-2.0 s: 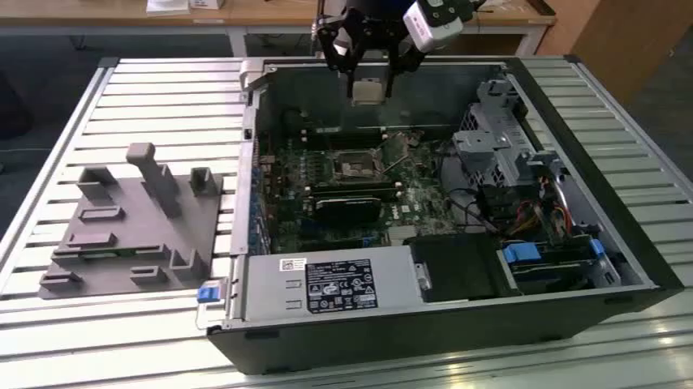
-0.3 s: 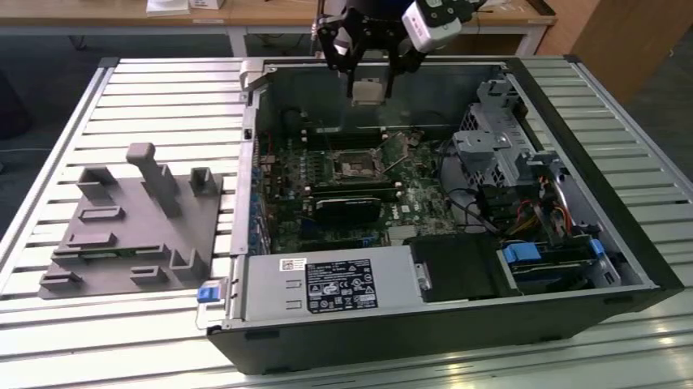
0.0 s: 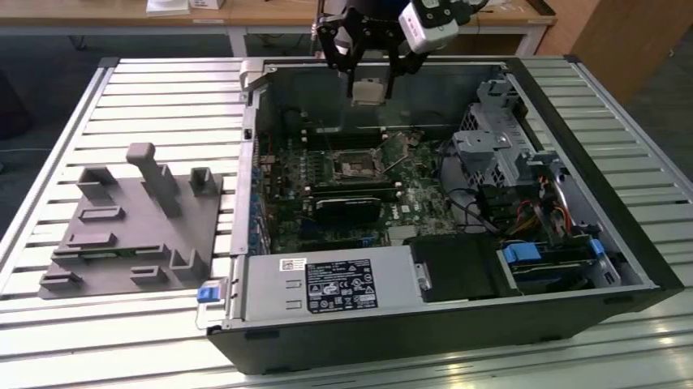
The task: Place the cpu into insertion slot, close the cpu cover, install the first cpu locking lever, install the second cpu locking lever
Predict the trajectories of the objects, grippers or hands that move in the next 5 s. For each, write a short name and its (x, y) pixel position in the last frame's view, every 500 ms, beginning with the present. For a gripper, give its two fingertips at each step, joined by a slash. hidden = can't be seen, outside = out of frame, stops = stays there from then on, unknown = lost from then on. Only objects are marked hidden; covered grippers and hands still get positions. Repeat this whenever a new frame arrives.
gripper: (383, 103)/(351, 102) (384, 105)/(352, 102) (384, 106)/(353, 102) (385, 107)/(354, 102) (385, 109)/(355, 102) (386, 110)/(356, 101) (386, 112)/(357, 101) (386, 113)/(358, 102) stops

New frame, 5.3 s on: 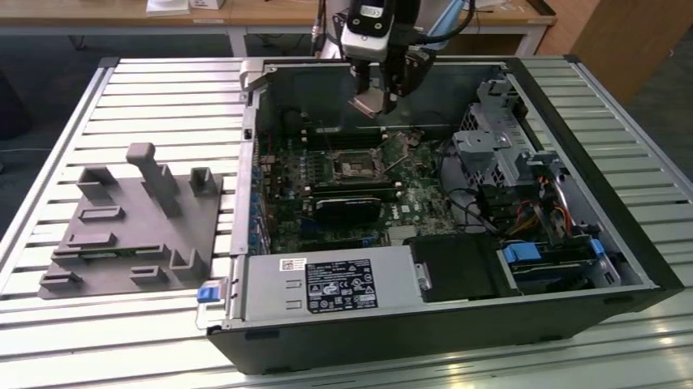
silver CPU chip: (370, 102) (370, 103) (370, 104) (370, 105) (370, 107) (370, 108) (370, 110) (369, 112) (369, 114) stops
gripper: (386, 119)/(363, 103) (385, 121)/(365, 104) (385, 123)/(366, 105) (384, 125)/(368, 106) (383, 127)/(369, 107) (382, 129)/(371, 109) (381, 131)/(372, 110) (379, 133)/(373, 111) (377, 131)/(371, 111) (376, 135)/(370, 115) (375, 138)/(369, 118)

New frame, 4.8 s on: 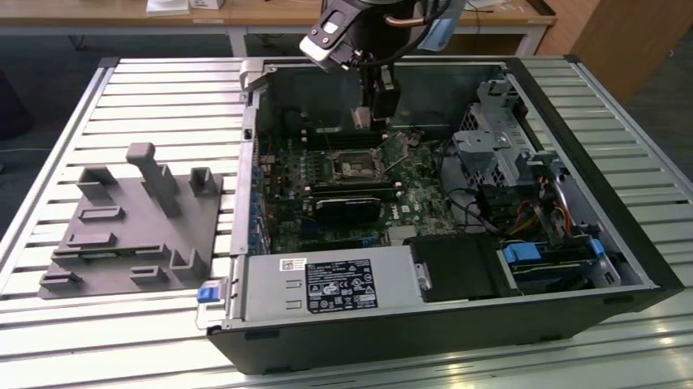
silver CPU chip: (368, 117) (368, 120) (368, 123) (367, 126) (366, 129) (365, 132) (365, 135) (364, 138) (363, 141) (362, 144) (361, 147)
gripper: (375, 137)/(369, 116) (374, 140)/(368, 120) (374, 143)/(368, 122) (374, 145)/(368, 124) (374, 148)/(368, 128) (373, 152)/(367, 132) (372, 153)/(366, 133) (369, 156)/(364, 136) (367, 160)/(362, 140) (366, 163)/(361, 144) (366, 166)/(361, 146)

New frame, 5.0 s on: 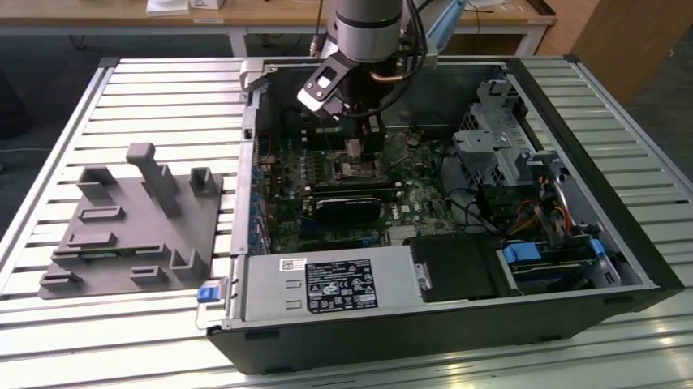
silver CPU chip: (361, 147) (360, 149) (360, 151) (359, 153) (359, 155) (358, 157) (357, 158) stops
gripper: (366, 166)/(361, 146) (366, 169)/(361, 149) (365, 171)/(360, 152) (363, 172)/(359, 153) (362, 173)/(358, 154) (362, 174)/(357, 155) (361, 176)/(357, 157) stops

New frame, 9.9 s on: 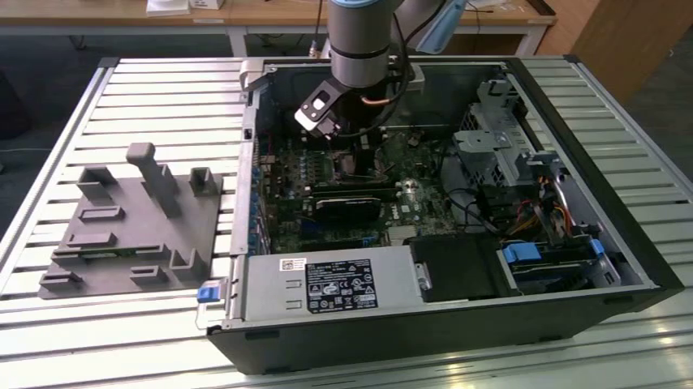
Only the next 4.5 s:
gripper: (360, 179)/(356, 157) (360, 179)/(356, 157) (360, 175)/(357, 161) (359, 169)/(358, 165) (358, 167)/(358, 167) (358, 167)/(358, 166) (358, 166)/(358, 166) (359, 165)/(359, 165) stops

